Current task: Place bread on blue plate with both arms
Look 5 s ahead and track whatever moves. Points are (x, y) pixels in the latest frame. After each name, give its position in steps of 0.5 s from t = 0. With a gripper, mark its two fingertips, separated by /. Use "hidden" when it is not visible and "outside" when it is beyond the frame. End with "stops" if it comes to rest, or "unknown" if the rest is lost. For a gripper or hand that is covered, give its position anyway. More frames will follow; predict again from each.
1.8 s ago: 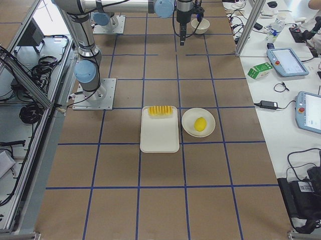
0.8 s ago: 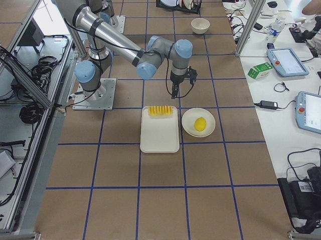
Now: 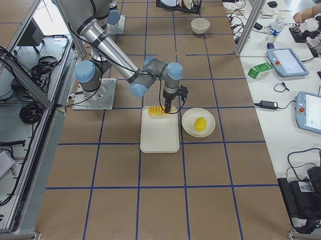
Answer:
yellow ridged bread: (160, 110) (160, 110) (160, 110) (160, 110) (161, 110) (161, 109) (161, 109) (161, 109) (163, 109) (165, 108) (167, 104)
right gripper: (167, 113)/(168, 109) (164, 114)/(165, 110) (162, 115)/(163, 110) (163, 114)/(163, 110) (163, 113)/(164, 109) (163, 112)/(164, 108) (163, 111)/(164, 107) (164, 111)/(164, 107) (165, 110)/(165, 107) (167, 109)/(167, 105) (169, 106)/(170, 102)

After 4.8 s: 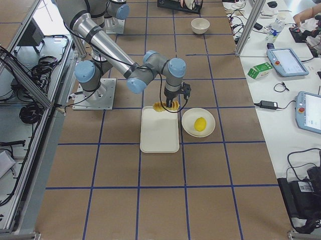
yellow ridged bread: (166, 106) (168, 102) (170, 98) (172, 94) (175, 90) (178, 83) (180, 71) (183, 59) (183, 50) stops
right gripper: (169, 107)/(169, 104) (170, 103)/(171, 100) (172, 100)/(173, 96) (175, 95)/(175, 92) (177, 91)/(178, 87) (180, 84)/(180, 81) (182, 72)/(182, 69) (184, 60)/(184, 57) (184, 51)/(185, 48) stops

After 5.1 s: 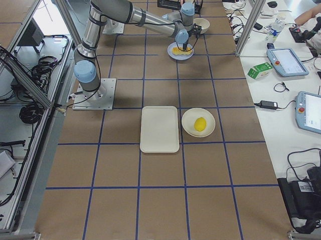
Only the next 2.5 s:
right gripper: (185, 52)/(185, 49) (187, 48)/(188, 45) (188, 45)/(188, 42) (186, 45)/(186, 42) (184, 44)/(184, 41) (182, 44)/(182, 41)

